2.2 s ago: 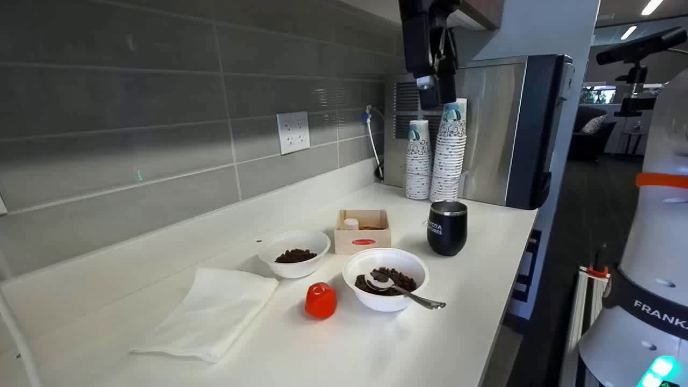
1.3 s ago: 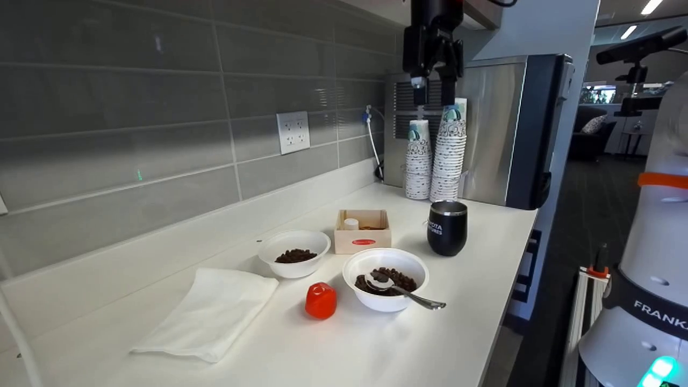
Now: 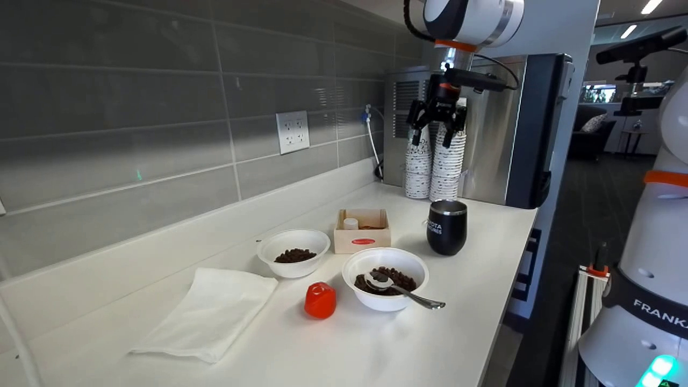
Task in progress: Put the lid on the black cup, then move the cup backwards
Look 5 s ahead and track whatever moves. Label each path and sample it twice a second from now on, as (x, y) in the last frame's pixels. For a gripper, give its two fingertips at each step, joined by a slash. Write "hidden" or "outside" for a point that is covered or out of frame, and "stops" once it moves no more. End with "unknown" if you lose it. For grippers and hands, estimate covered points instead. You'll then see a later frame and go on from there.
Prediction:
clear plastic lid: (440, 220) (440, 220) (440, 220) (440, 220) (440, 220) (439, 219) (430, 196) (426, 176) (436, 176) (451, 186) (452, 194)
gripper: (445, 147)/(417, 146) (456, 176)/(426, 176) (463, 200)/(433, 200) (458, 216)/(428, 216) (454, 224)/(426, 225) (453, 223)/(426, 224) (443, 202)/(417, 203) (431, 178)/(404, 177) (456, 178)/(427, 180) (470, 189)/(441, 193) (464, 193)/(435, 196)

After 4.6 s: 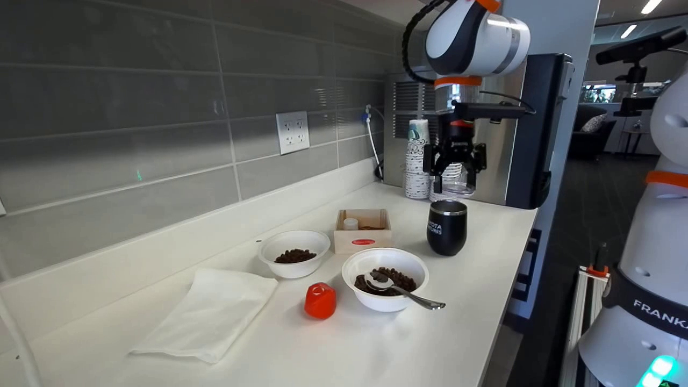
clear plastic lid: (454, 188) (452, 196) (450, 200) (448, 200) stops
gripper: (469, 190)/(440, 193) (464, 195)/(435, 198) (461, 200)/(433, 205) (458, 201)/(430, 205) (457, 201)/(429, 206) (458, 202)/(429, 206) (460, 202)/(429, 206) (461, 204)/(430, 209) (463, 206)/(432, 212) (463, 210)/(432, 216) (459, 210)/(430, 216)

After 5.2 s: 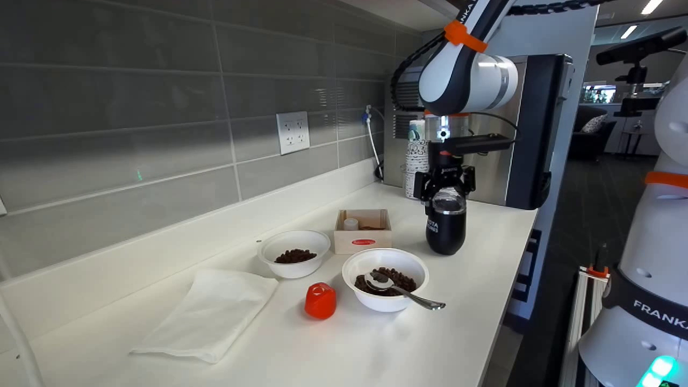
clear plastic lid: (447, 205) (445, 193) (435, 173) (426, 169) (413, 172) (400, 178) (390, 178) (386, 176) (387, 177) stops
black cup: (446, 227) (443, 214) (432, 194) (423, 188) (412, 190) (399, 197) (390, 197) (386, 194) (387, 195) stops
gripper: (459, 210)/(430, 216) (457, 201)/(429, 205) (445, 179)/(419, 183) (435, 175)/(413, 180) (421, 177)/(401, 183) (406, 182)/(389, 189) (396, 180)/(379, 188) (394, 179)/(376, 186) (397, 181)/(375, 186) (400, 185)/(376, 190) (403, 185)/(377, 189)

